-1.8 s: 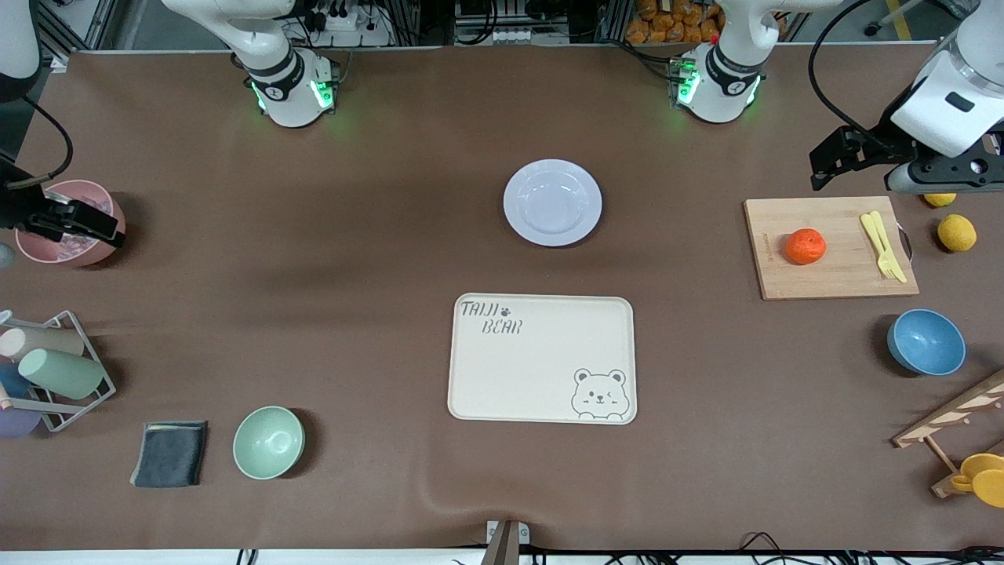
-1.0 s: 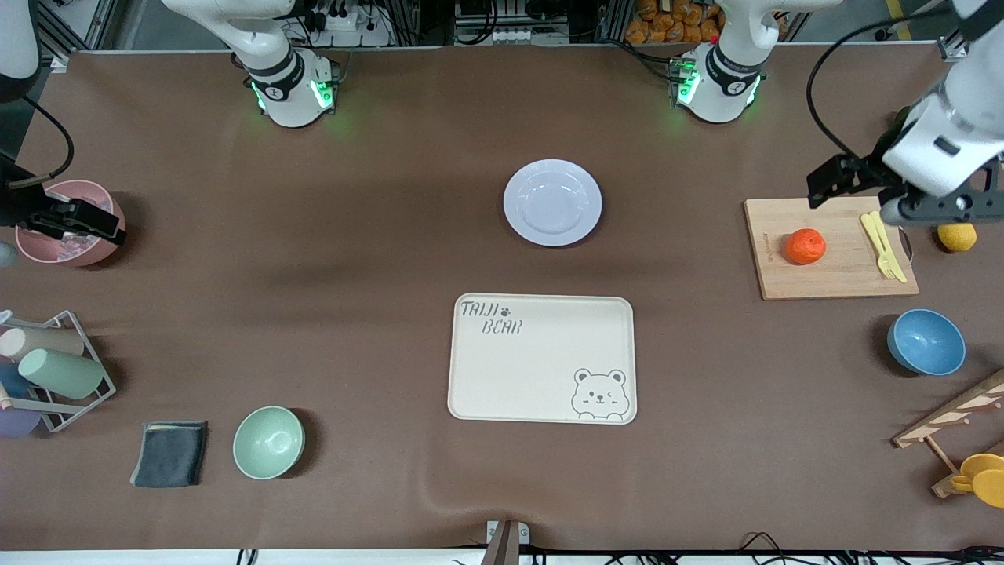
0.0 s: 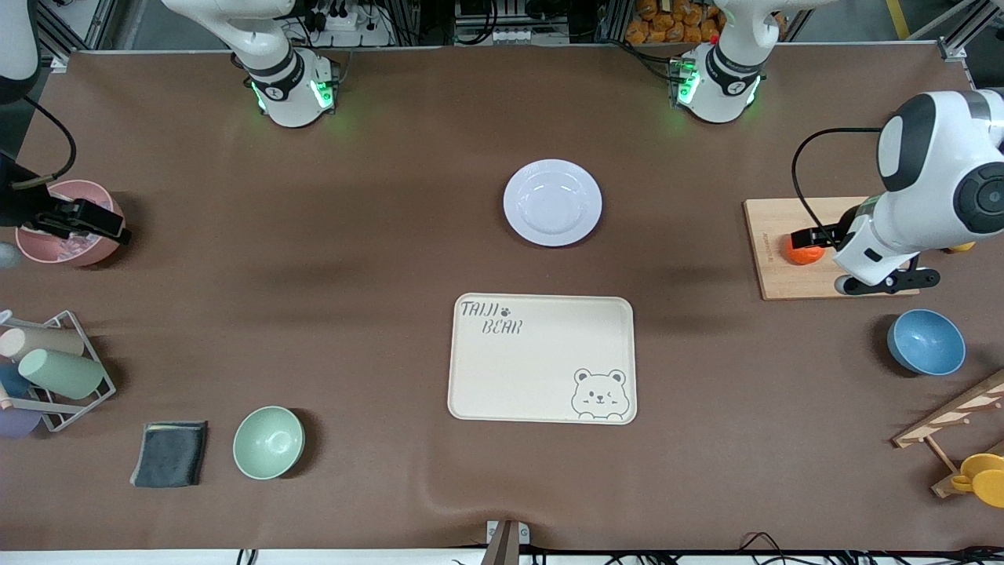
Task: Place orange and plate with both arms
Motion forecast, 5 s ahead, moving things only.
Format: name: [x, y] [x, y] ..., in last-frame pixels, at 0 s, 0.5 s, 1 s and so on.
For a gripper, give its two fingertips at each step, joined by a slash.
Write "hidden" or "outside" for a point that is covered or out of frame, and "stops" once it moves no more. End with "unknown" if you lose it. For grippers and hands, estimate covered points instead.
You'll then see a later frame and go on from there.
orange: [805, 246] [805, 246] [805, 246] [805, 246] [804, 247] [801, 248] [798, 249] [795, 251] [793, 255] [758, 248] [649, 208]
robot's left gripper: [800, 243]/[853, 236] [792, 242]/[840, 235] [791, 243]/[834, 235] [804, 248]/[843, 236] [803, 250]/[840, 237] [798, 252]/[834, 240] [781, 255]/[816, 243] [775, 256]/[805, 246] [775, 261]/[804, 254] [749, 260]/[782, 251] [634, 215]/[669, 207]
robot's right gripper: [71, 233]/[126, 238] [82, 231]/[135, 236] [89, 227]/[141, 232] [123, 238]/[168, 242] [169, 253]/[207, 259] [194, 254]/[228, 260] [203, 256]/[237, 262] [206, 256]/[239, 261] [223, 259]/[253, 266] [279, 256]/[298, 260] [315, 254]/[327, 254]

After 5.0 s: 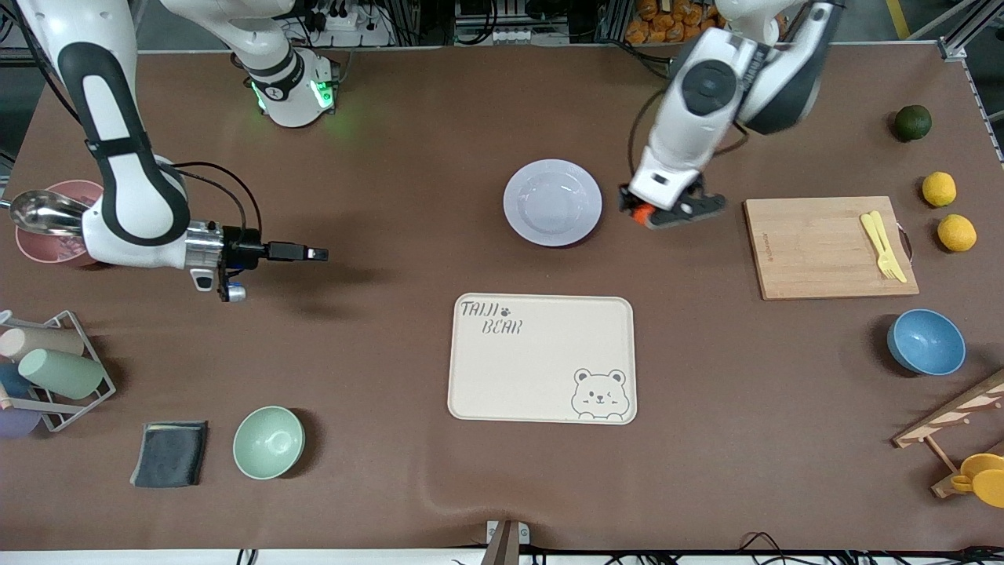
orange: [648, 207] hidden hidden hidden hidden [554, 187] [554, 189] [552, 191] stops
robot's left gripper: [634, 214]/[668, 206] [577, 173]/[610, 166] [568, 173]/[600, 167] [550, 164]/[582, 161] [550, 174]/[582, 170] [540, 187]/[571, 183] [542, 191]/[574, 187] [539, 196]/[571, 190] [539, 199]/[571, 192] [534, 196]/[563, 185] [529, 186]/[558, 175]
robot's right gripper: [315, 254]/[327, 254] [363, 250]/[370, 251] [393, 247]/[398, 246] [403, 247]/[407, 246] stops

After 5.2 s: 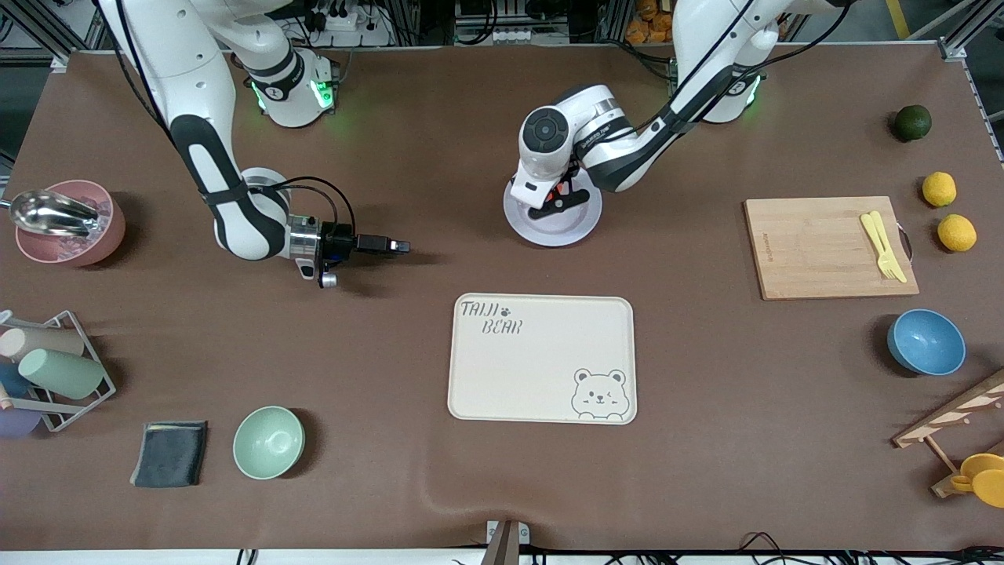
orange: [547, 196] [547, 196] hidden [547, 196] [547, 196] [547, 196] [548, 197] [550, 197] [556, 217] [568, 239] [548, 291]
white plate: [552, 202] [552, 202] [552, 202] [552, 202] [552, 202] [552, 202] [553, 202] [555, 201] [557, 209] [565, 223] [548, 274]
robot's left gripper: [529, 191]/[558, 180] [521, 205]/[558, 190] [531, 236]/[570, 217] [587, 283]/[629, 263] [669, 312]/[715, 295] [727, 304]/[778, 294] [786, 277]/[843, 272] [796, 240]/[856, 240] [824, 204]/[889, 205] stops
robot's right gripper: [404, 248]/[410, 246] [404, 248]/[410, 246] [411, 251]/[417, 250] [451, 237]/[460, 234] [482, 220]/[490, 218] [490, 218]/[499, 214] [503, 212]/[511, 207] [513, 206]/[518, 203] [520, 206]/[521, 205] [529, 219]/[530, 218] [511, 259]/[511, 259]

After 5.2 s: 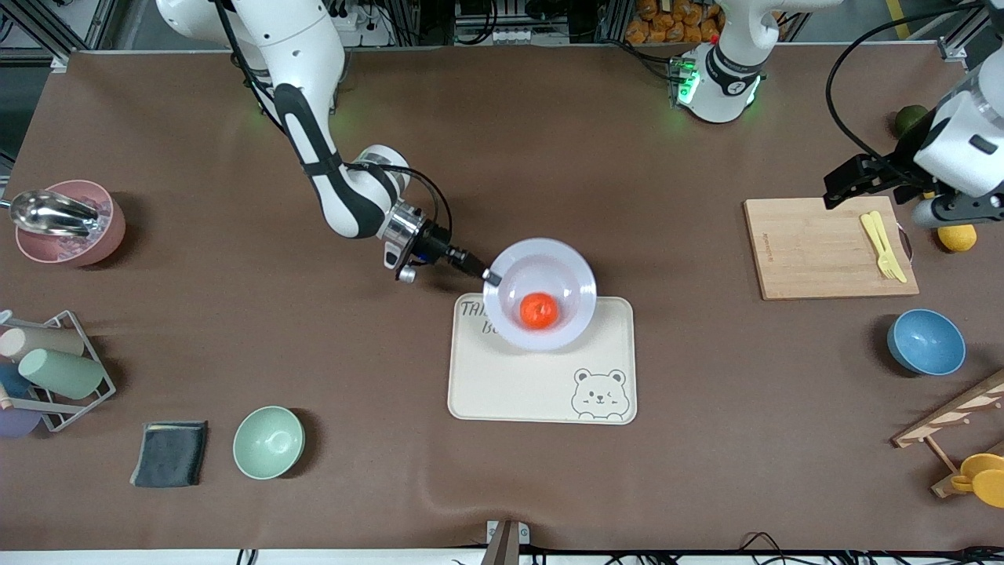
orange: [538, 311] [532, 354] [532, 374] stops
white plate: [540, 293] [533, 338] [533, 358] stops
robot's left gripper: [828, 204]/[892, 199] [843, 196]/[911, 197] [835, 197]/[905, 200] [837, 198]/[907, 201] [836, 204]/[906, 207] stops
robot's right gripper: [501, 281]/[501, 280] [497, 330]/[497, 331] [496, 341]/[497, 341] [491, 338]/[498, 341] [475, 338]/[487, 346] [470, 335]/[484, 351] [443, 340]/[459, 362] [388, 334]/[405, 356] [278, 308]/[305, 325] [175, 282]/[212, 289] [92, 225]/[146, 227]

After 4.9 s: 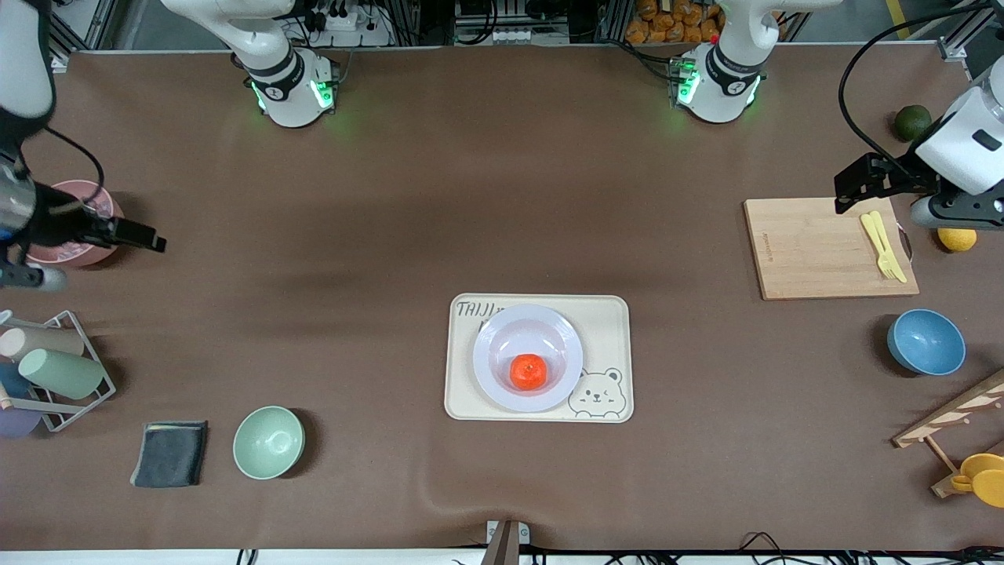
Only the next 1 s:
robot's right gripper: [114, 243]/[162, 247] [82, 204]/[141, 205] [62, 210]/[123, 212]

